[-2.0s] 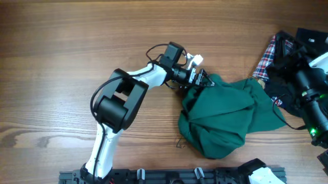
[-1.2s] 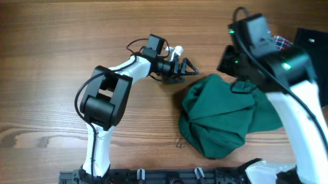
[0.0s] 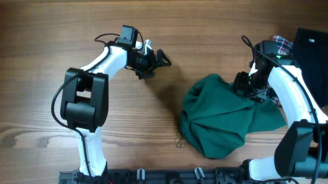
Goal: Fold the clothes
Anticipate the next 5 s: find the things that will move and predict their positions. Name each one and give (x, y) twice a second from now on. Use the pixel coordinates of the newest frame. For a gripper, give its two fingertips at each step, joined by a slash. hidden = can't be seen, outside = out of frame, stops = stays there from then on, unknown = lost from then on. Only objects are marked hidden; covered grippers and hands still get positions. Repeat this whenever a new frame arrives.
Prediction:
green shorts: (225, 115) (225, 115) (225, 115) (225, 115) (227, 111) (232, 104) (236, 98) (234, 96) stops
robot's left gripper: (155, 74)/(170, 65) (155, 74)/(170, 65) (155, 74)/(171, 65) (155, 74)/(171, 65) (155, 74)/(171, 67) (168, 83)/(184, 85) (189, 82)/(207, 84) (202, 81)/(218, 83) (206, 76)/(221, 79) (213, 71)/(220, 74) (215, 80)/(216, 81)
robot's right gripper: (232, 90)/(248, 97) (235, 94)/(249, 105) (232, 96)/(244, 109) (236, 103)/(236, 103) (253, 69)/(253, 69) (273, 35)/(273, 35) (277, 39)/(277, 39) (275, 39)/(275, 39) (284, 35)/(284, 35) (278, 42)/(278, 42) (280, 39)/(280, 39)

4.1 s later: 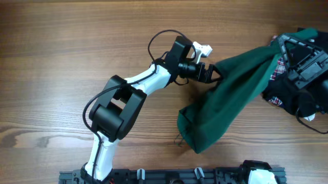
green shorts: (233, 94) (233, 96) (233, 96) (234, 96) (235, 95) (238, 90) (238, 91) (238, 92) (236, 93) (228, 84) (207, 69)
robot's left gripper: (210, 74)/(223, 77) (214, 74)/(219, 77) (215, 80)/(216, 80) (190, 55)/(190, 55) (186, 60)/(193, 59) (195, 74)/(205, 72) (206, 83)/(215, 80) (214, 82)/(219, 80) (216, 78)/(216, 78) (187, 55)/(187, 55) (141, 29)/(141, 29)
robot's right gripper: (280, 38)/(280, 38) (278, 42)/(278, 42) (281, 39)/(281, 39) (283, 38)/(283, 38) (285, 28)/(285, 28) (301, 32)/(301, 32) (298, 32)/(298, 33) (297, 33)/(298, 33) (298, 38)/(298, 38) (298, 41)/(298, 41) (273, 13)/(273, 13)

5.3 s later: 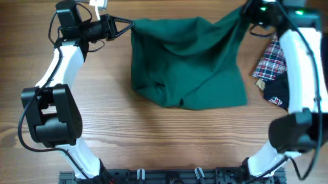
green shorts: (188, 62) (188, 63) (190, 62) (190, 62) (190, 62) (190, 62) (190, 62) (190, 62) (182, 63) (179, 65) (179, 65)
robot's left gripper: (133, 24)/(133, 24) (124, 37)/(133, 30) (146, 52)/(163, 48) (140, 55)/(157, 51) (138, 68)/(159, 67) (135, 83)/(155, 86) (140, 87)/(154, 90) (149, 91)/(149, 91) (123, 84)/(123, 84) stops
robot's right gripper: (243, 9)/(243, 9) (226, 9)/(248, 19) (233, 24)/(259, 32) (233, 34)/(259, 42) (243, 47)/(272, 58) (249, 56)/(280, 67) (249, 56)/(280, 67) (249, 54)/(280, 64) (231, 73)/(257, 82) (211, 103)/(232, 112) (211, 102)/(231, 109)

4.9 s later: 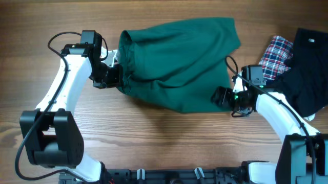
green shorts: (179, 65) (179, 65) (179, 64) (175, 66) (159, 82) (157, 83) (155, 83) (155, 83) (155, 83) (157, 80) (147, 85)
robot's left gripper: (122, 84)/(122, 84) (122, 84)/(122, 84) (122, 84)/(122, 84) (122, 72)/(122, 72) (112, 67)/(113, 67) (114, 67)/(114, 67) (114, 67)/(114, 67) (114, 68)/(114, 68) (114, 68)/(114, 68) (114, 68)/(114, 68) (103, 62)/(103, 62)
robot's right gripper: (212, 99)/(232, 107) (210, 99)/(228, 106) (216, 106)/(218, 106) (225, 73)/(225, 73) (227, 86)/(233, 88) (197, 116)/(208, 118) (186, 116)/(199, 115) (184, 114)/(196, 116) (183, 118)/(189, 118) (185, 108)/(185, 108) (205, 76)/(205, 76)

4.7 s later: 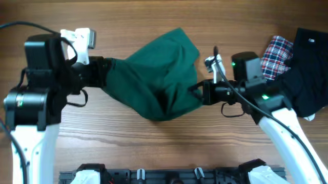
green shorts: (158, 77) (137, 93) (115, 108) (106, 113) (99, 115) (99, 115) (99, 114) (102, 110) (109, 102) (122, 91) (135, 90)
robot's left gripper: (109, 62)/(109, 62) (95, 65)/(95, 65) (74, 70)/(74, 70) (75, 73)/(75, 73) (75, 72)/(75, 72) (73, 69)/(73, 69) (73, 69)/(73, 69) (73, 69)/(73, 69) (71, 66)/(71, 66) (76, 44)/(76, 44) (51, 72)/(51, 72)
robot's right gripper: (189, 90)/(190, 90) (222, 62)/(222, 62) (260, 50)/(260, 50) (202, 81)/(214, 79) (163, 101)/(172, 100) (143, 115)/(152, 119) (138, 115)/(147, 122) (136, 119)/(137, 120) (148, 92)/(148, 92) (203, 56)/(203, 56) (237, 45)/(237, 45)

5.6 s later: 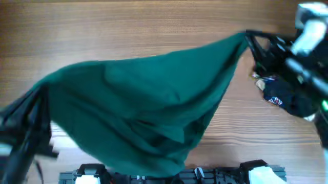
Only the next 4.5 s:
green shorts: (145, 105) (150, 90) (153, 80) stops
robot's left gripper: (44, 81)/(44, 81) (100, 9)/(101, 9) (99, 29)/(117, 25) (82, 61)/(98, 55) (81, 67)/(97, 62) (86, 86)/(100, 81) (85, 81)/(97, 76) (84, 80)/(97, 75) stops
robot's right gripper: (245, 33)/(246, 33) outside (195, 17)/(217, 22) (161, 85)/(182, 85) (155, 113)/(178, 116) (166, 136)/(190, 138) (164, 153)/(188, 157) (160, 154)/(181, 156) (159, 152)/(177, 153) (160, 147)/(179, 150)

